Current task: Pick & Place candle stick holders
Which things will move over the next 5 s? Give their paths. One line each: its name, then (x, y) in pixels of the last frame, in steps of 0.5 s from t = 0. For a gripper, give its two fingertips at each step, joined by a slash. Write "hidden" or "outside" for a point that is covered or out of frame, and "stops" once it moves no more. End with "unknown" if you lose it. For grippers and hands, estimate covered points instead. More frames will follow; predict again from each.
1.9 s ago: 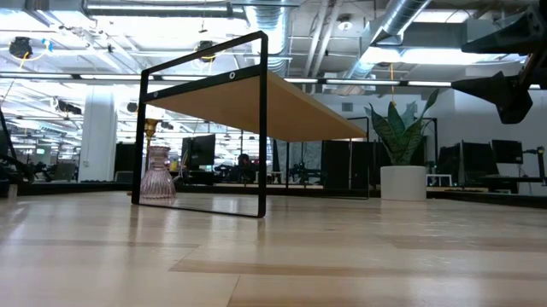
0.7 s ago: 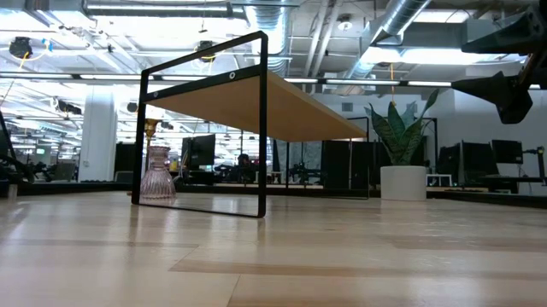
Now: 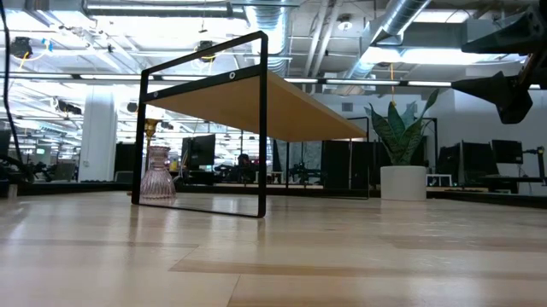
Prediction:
robot's left gripper: outside outside outside (253, 50)/(269, 39) (254, 98)/(270, 93) (254, 114)/(270, 112) (260, 115)/(275, 114) (261, 115)/(275, 113) (246, 103)/(256, 101) (243, 107)/(254, 103) (244, 111)/(255, 107)

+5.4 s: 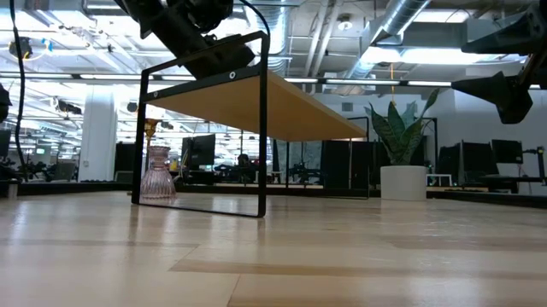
robot's left gripper: (243, 115)/(255, 111) (245, 114)/(258, 109) (231, 63)/(241, 42) outside outside outside outside outside stops
robot's right gripper: (462, 51)/(452, 84) (462, 51)/(452, 84) (462, 51)/(452, 84) (462, 51)/(452, 84) (462, 51)/(452, 84) (464, 9)/(452, 52) outside outside outside outside outside/(382, 0)

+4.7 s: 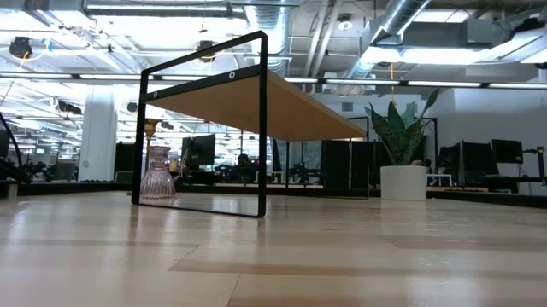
robot's right gripper: outside outside/(396, 24) outside/(505, 30) outside outside outside outside outside outside outside/(537, 65) outside

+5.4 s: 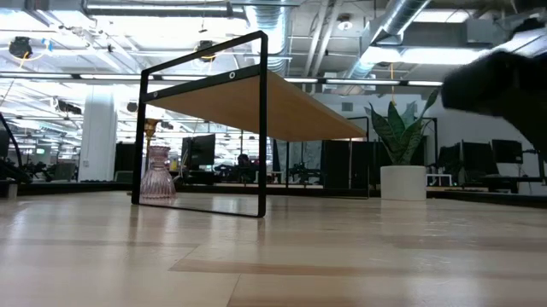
glass jar with cream candle: hidden hidden hidden (467, 52) (409, 37) (313, 11) (266, 22) (227, 45) (216, 65) (217, 75) (218, 77)
robot's right gripper: outside outside outside outside/(512, 137) (398, 32)/(374, 61) (307, 5)/(302, 25) (250, 17)/(255, 33) (211, 45)/(218, 57) (201, 77)/(209, 87) (203, 80)/(211, 89) (206, 83)/(213, 91)

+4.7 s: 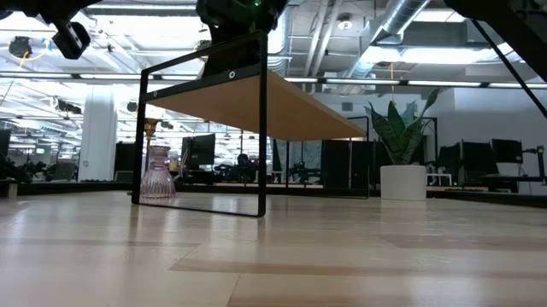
glass jar with cream candle: (219, 77) (217, 77) (214, 77) (208, 77) (205, 77) (205, 77) (208, 77) (210, 77) (203, 77) (196, 77) (190, 77)
robot's right gripper: (206, 83)/(214, 91) (203, 86)/(210, 94) (198, 80)/(204, 90) (192, 76)/(199, 85) (202, 4)/(208, 20) (221, 67)/(221, 68) (220, 64)/(220, 64) (245, 70)/(245, 70) (224, 78)/(224, 78) (218, 74)/(218, 74) (225, 48)/(225, 48)

